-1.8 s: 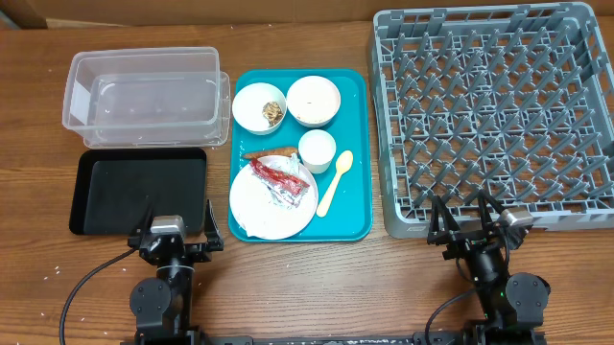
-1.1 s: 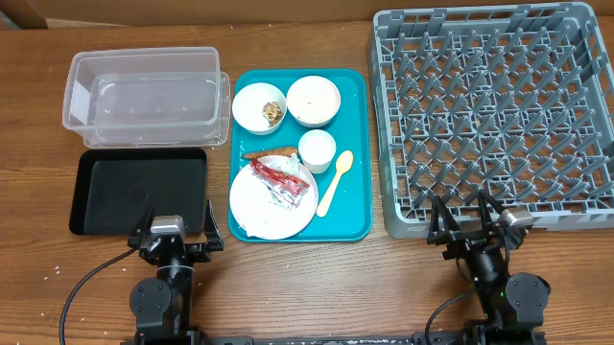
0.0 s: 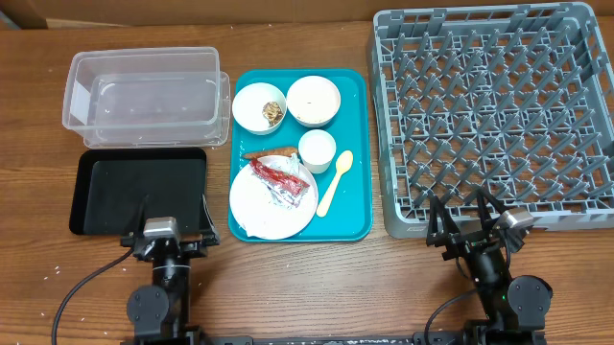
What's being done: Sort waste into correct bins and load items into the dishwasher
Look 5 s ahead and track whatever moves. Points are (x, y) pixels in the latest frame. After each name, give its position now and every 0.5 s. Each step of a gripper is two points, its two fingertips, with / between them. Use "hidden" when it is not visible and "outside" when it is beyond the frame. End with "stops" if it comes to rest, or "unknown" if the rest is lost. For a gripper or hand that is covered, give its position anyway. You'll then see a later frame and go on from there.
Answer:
red foil wrapper: (280, 181) (280, 181) (280, 181) (280, 181) (282, 187) (278, 159) (215, 126) (178, 104) (183, 101) stops
crumpled white napkin: (259, 204) (259, 204) (259, 204) (259, 204) (260, 199) (259, 165) (205, 131) (169, 112) (159, 115) (152, 118) (152, 118)
white cup: (317, 150) (317, 150) (317, 150) (317, 150) (318, 149) (319, 149) (319, 149) (319, 149) (319, 149) (319, 149) (336, 129)
robot's left gripper: (146, 200)/(201, 196) (174, 151)/(229, 168) (264, 150)/(306, 174) (246, 184)/(286, 174) (271, 183)/(271, 182) (268, 140)/(268, 140) (152, 67)/(152, 66) (140, 99)/(181, 81) (212, 84)/(261, 86) (284, 122)/(318, 132) (304, 142)/(305, 142)
robot's right gripper: (433, 197)/(477, 188) (454, 214)/(511, 191) (451, 180)/(505, 172) (449, 187)/(502, 179) (449, 188)/(502, 181) (449, 188)/(502, 181) (449, 188)/(502, 181) (449, 188)/(502, 181) (449, 189)/(502, 182) stops

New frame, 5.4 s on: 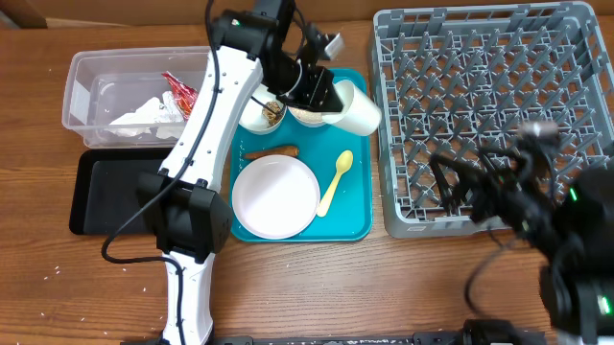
white cup: (353, 108) (372, 92) (383, 97) (403, 98) (489, 112) (465, 170) (454, 196) (452, 200) stops
robot's left gripper: (339, 108)/(339, 108) (367, 92)/(367, 92) (378, 98)/(378, 98) (378, 99)/(380, 98) (371, 97)/(375, 97) (300, 93)/(310, 95) (282, 95)/(297, 98) (273, 88)/(289, 92) (242, 127)/(259, 129) (274, 126)/(292, 132) (270, 136)/(286, 144)
robot's right gripper: (433, 160)/(479, 150) (389, 117)/(404, 93) (386, 114)/(394, 86) (408, 109)/(413, 91) (493, 114)/(500, 120) (461, 172)/(489, 186) (442, 183)/(478, 203) (445, 123)/(489, 143) (374, 128)/(419, 135) (366, 132)/(410, 137) (366, 132)/(410, 137)

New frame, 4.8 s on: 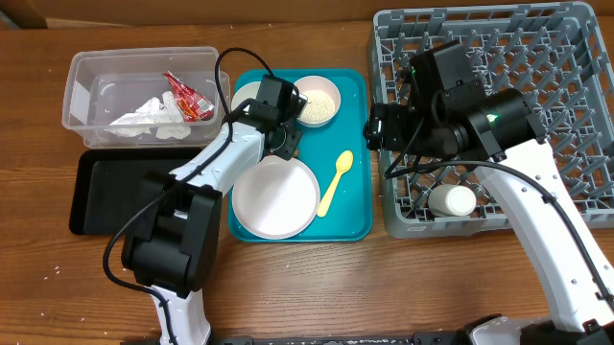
white bowl: (259, 108) hidden hidden hidden hidden (137, 178) (161, 178) (168, 153) (261, 149) hidden (271, 185)
robot's left gripper: (273, 133)/(289, 141) (269, 121)/(285, 133) (267, 132)/(273, 137) (263, 104)/(264, 104) (205, 111)/(206, 111) (160, 165)/(160, 165) (167, 162)/(167, 162) (168, 162)/(168, 162) (285, 165)/(285, 165) (284, 200)/(297, 209) (297, 119)/(329, 140)
robot's right gripper: (366, 133)/(410, 138) (366, 132)/(410, 137) (366, 132)/(410, 137) (366, 134)/(411, 139) (368, 138)/(413, 143) (369, 140)/(414, 145) stops

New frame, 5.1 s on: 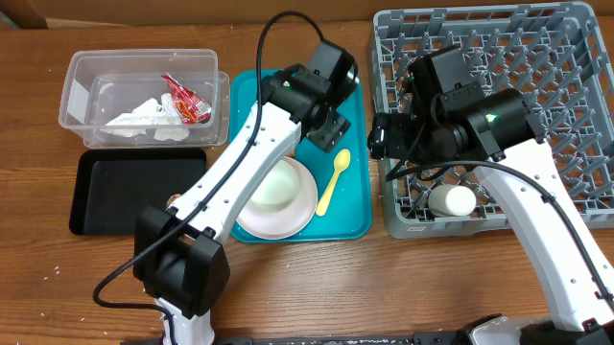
pale pink bowl: hidden hidden hidden (291, 88) (258, 126) (178, 179) (161, 174) (150, 169) (154, 157) (206, 104) (279, 56)
robot's left gripper: (300, 108)/(330, 131) (314, 108)/(326, 131) (320, 120)/(321, 120) (310, 99)/(311, 99) (294, 118)/(294, 118) (179, 171)/(180, 171) (167, 162)/(167, 162) (142, 159)/(142, 159) (137, 164)/(137, 164) (235, 100)/(235, 100) (302, 102)/(303, 102)

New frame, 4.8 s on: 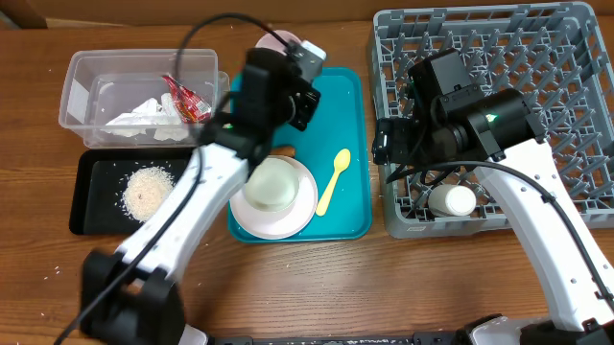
pale pink bowl: (279, 56) hidden (291, 108) (290, 110) (290, 110) (290, 110) (291, 110) (314, 107) (413, 25) (432, 14) (426, 26)
robot's left gripper: (306, 81)/(307, 81) (307, 79)/(307, 80) (311, 119)/(312, 119) (302, 112)/(320, 121) (231, 57)/(256, 61) (200, 59)/(226, 59) (188, 59)/(239, 59) stops
robot's right gripper: (375, 150)/(422, 155) (375, 149)/(421, 154) (375, 149)/(421, 154) (374, 148)/(420, 152) (344, 113)/(382, 121) (309, 104)/(335, 114) (310, 118)/(324, 124) (333, 130)/(333, 130) (456, 20)/(456, 20) (453, 31)/(453, 31) (451, 40)/(451, 40)

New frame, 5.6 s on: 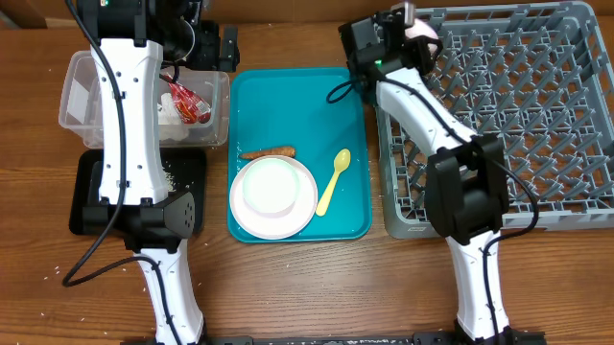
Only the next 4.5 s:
white bowl: (271, 185) (271, 185) (271, 185) (271, 185) (271, 185) (271, 186) (296, 173) (414, 86) (468, 77) (441, 100)
pale pink bowl: (418, 40) (409, 54) (405, 63) (402, 72) stops
robot's right gripper: (430, 51)/(441, 49) (390, 68)/(413, 58) (331, 109)/(366, 99) (292, 181)/(314, 178) (294, 190)/(306, 189) (297, 191)/(299, 191) (311, 190)/(311, 190) (460, 111)/(460, 111) (480, 84)/(480, 84) (453, 102)/(453, 102)

